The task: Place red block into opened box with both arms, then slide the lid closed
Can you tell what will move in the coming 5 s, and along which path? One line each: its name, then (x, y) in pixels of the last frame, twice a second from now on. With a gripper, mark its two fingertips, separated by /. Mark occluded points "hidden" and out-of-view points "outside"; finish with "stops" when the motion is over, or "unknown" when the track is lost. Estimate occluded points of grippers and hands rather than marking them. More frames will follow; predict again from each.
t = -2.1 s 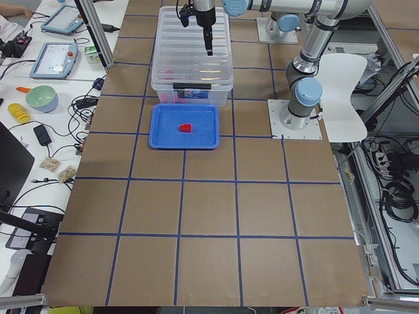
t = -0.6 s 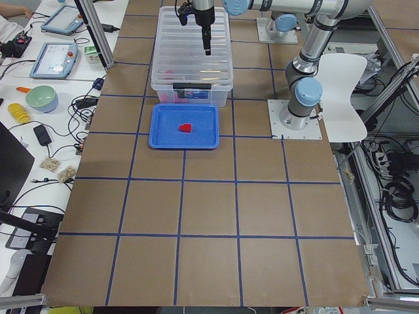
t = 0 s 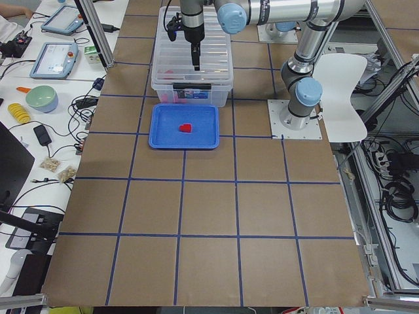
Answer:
red block: (185, 128) (185, 128) (185, 128) (185, 128) (185, 128) (185, 128) (184, 127) (180, 119) (177, 109) (179, 90) (181, 72)
clear ribbed plastic lid: (192, 43) (192, 42) (192, 42) (192, 40) (193, 36) (193, 32) (193, 28) (194, 24) (194, 21) stops
robot's left gripper: (198, 70)/(199, 56) (192, 93)/(193, 78) (185, 112)/(185, 97) (182, 123)/(184, 108) (184, 130)/(186, 115) (186, 133)/(188, 119) (188, 134)/(189, 125) (185, 130)/(185, 124) (178, 113)/(179, 107) (177, 79)/(177, 74) (184, 71)/(184, 66)
robot's right gripper: (193, 12)/(194, 3) (193, 15)/(193, 6) (192, 13)/(193, 5) (192, 10)/(192, 1) (192, 6)/outside (192, 3)/outside outside outside outside stops

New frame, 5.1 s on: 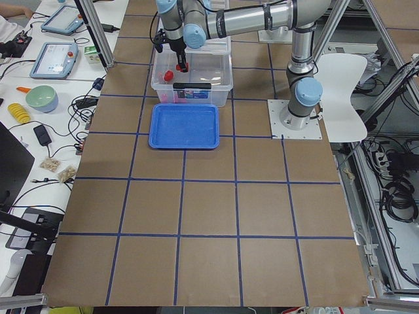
red block: (182, 67) (187, 73) (190, 77) hidden hidden hidden hidden hidden hidden hidden hidden
robot's left gripper: (186, 73)/(185, 68) (191, 79)/(191, 74) (194, 87)/(193, 82) (194, 89)/(193, 85) (194, 91)/(194, 86) (195, 92)/(194, 87) (194, 93)/(193, 83) (191, 86)/(190, 73) (186, 69)/(186, 56) (193, 53)/(192, 40) (205, 54)/(204, 41)

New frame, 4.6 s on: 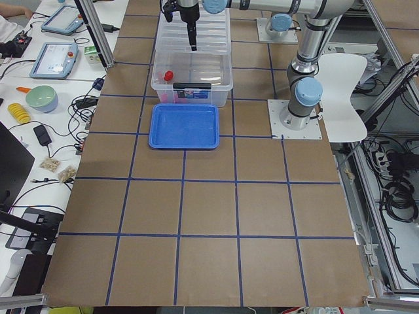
clear ribbed plastic lid: (194, 18) (194, 18) (194, 18) (194, 18) (194, 20) (194, 22) (194, 26) (193, 33) (193, 38) (193, 43) (192, 44)
robot's left gripper: (194, 52)/(194, 39) (206, 54)/(205, 42) (210, 55)/(210, 42) stops
robot's right gripper: outside outside outside outside outside outside outside (198, 3)/outside (195, 8)/(195, 0) (195, 11)/(194, 3) (190, 1)/outside

